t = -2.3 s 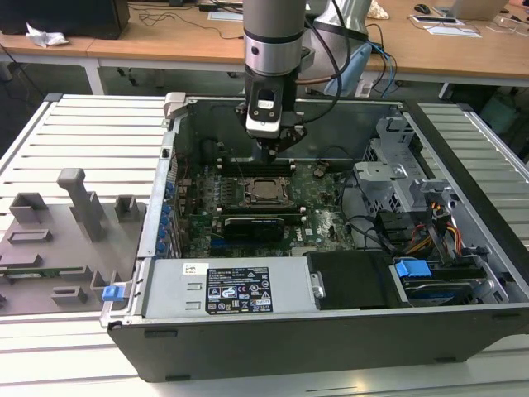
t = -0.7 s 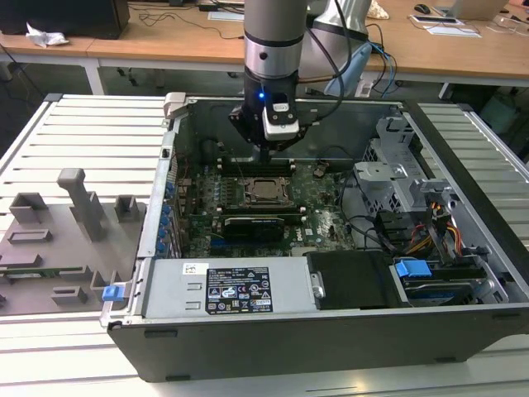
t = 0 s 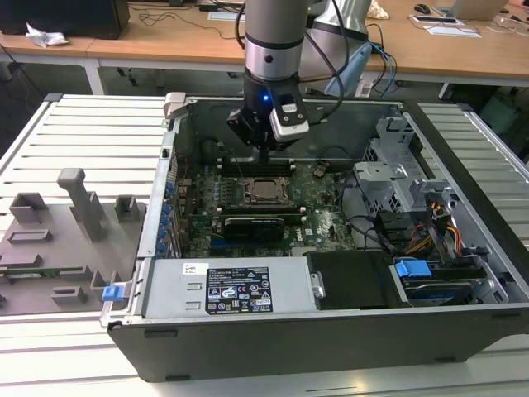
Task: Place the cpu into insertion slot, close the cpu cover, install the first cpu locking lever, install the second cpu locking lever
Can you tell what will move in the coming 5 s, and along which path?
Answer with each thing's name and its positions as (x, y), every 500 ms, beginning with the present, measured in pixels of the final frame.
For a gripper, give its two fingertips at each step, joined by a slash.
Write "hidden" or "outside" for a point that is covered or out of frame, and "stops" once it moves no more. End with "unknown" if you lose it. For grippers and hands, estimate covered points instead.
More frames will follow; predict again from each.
gripper: (263, 163)/(263, 163) (262, 163)/(262, 163) (262, 164)/(261, 164) (258, 164)/(257, 164) (247, 164)/(247, 164) (241, 164)/(240, 164) (230, 164)/(230, 164) (227, 164)/(227, 164) (226, 162)/(226, 162) stops

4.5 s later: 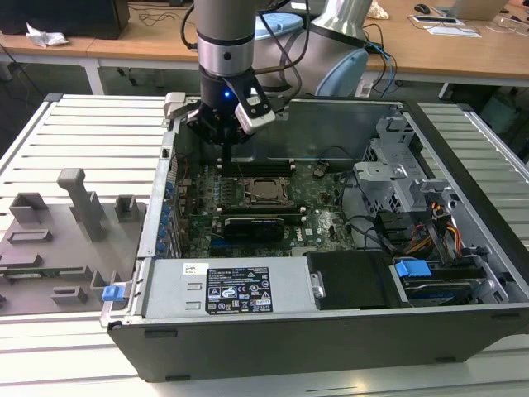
metal cpu locking lever: (238, 165) (240, 165) (243, 164) (246, 165) (250, 166) (254, 168) (258, 169) stops
gripper: (226, 159)/(226, 159) (228, 158)/(227, 158) (233, 158)/(233, 158) (242, 158)/(241, 158) (249, 158)/(249, 158) (251, 159)/(250, 159) (255, 160)/(254, 160) (258, 162)/(257, 162) stops

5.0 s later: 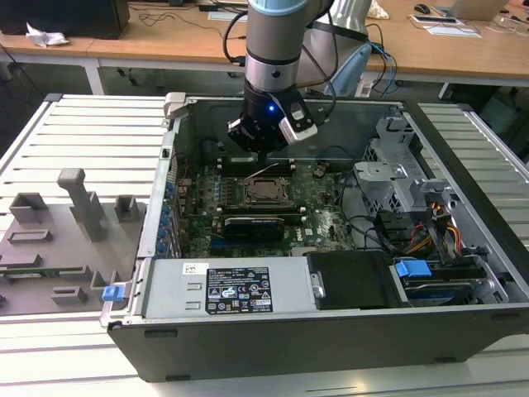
gripper: (260, 165)/(260, 165) (262, 165)/(261, 165) (263, 165)/(263, 165) (265, 165)/(264, 165) (266, 166)/(265, 166) (268, 167)/(268, 167) (270, 170)/(270, 170) (272, 173)/(271, 173) stops

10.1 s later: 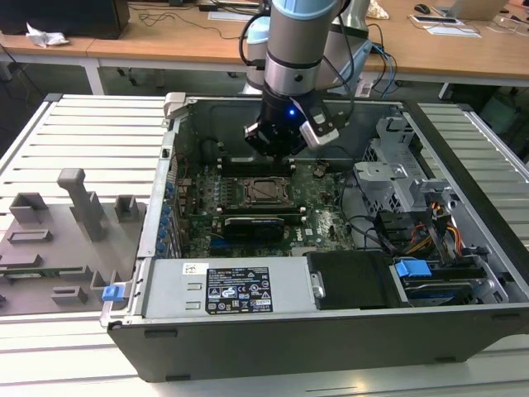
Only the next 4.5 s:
gripper: (275, 168)/(275, 168) (276, 173)/(275, 173) (276, 177)/(276, 177) (277, 174)/(277, 174) (278, 179)/(277, 179) (278, 187)/(278, 187) (277, 192)/(277, 192) (262, 195)/(261, 195) (258, 199)/(257, 199) (251, 200)/(251, 200)

